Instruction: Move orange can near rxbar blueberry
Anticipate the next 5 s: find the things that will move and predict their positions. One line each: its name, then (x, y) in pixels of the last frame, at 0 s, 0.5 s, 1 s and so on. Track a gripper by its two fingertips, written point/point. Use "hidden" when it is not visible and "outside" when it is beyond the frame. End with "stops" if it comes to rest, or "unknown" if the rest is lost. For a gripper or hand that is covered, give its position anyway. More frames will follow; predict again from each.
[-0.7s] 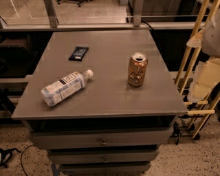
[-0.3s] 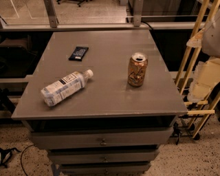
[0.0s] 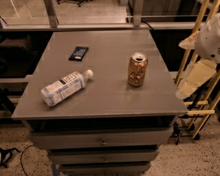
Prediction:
orange can: (137, 70) (137, 70) (137, 70) (137, 70) (137, 70) (133, 67) (131, 56) (121, 52) (111, 48) (101, 44) (93, 42)
robot gripper: (179, 97)/(179, 45) (163, 91)/(169, 46) (149, 87)/(159, 48) (139, 85)/(150, 51) (131, 83)/(141, 55) (128, 73)/(133, 59) (126, 60)/(130, 47) (116, 56)/(120, 44) (106, 52)/(110, 41) (96, 47)/(100, 37) (88, 46)/(92, 36)

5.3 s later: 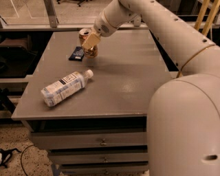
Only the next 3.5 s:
orange can: (88, 43) (87, 45) (86, 47) (85, 47) (84, 48) stops
robot gripper: (84, 47)/(88, 37) (82, 48)/(87, 39) (81, 50)/(86, 40) (80, 53)/(85, 40) (79, 56)/(84, 39) (80, 57)/(85, 39) (85, 55)/(91, 38) (88, 54)/(95, 37)

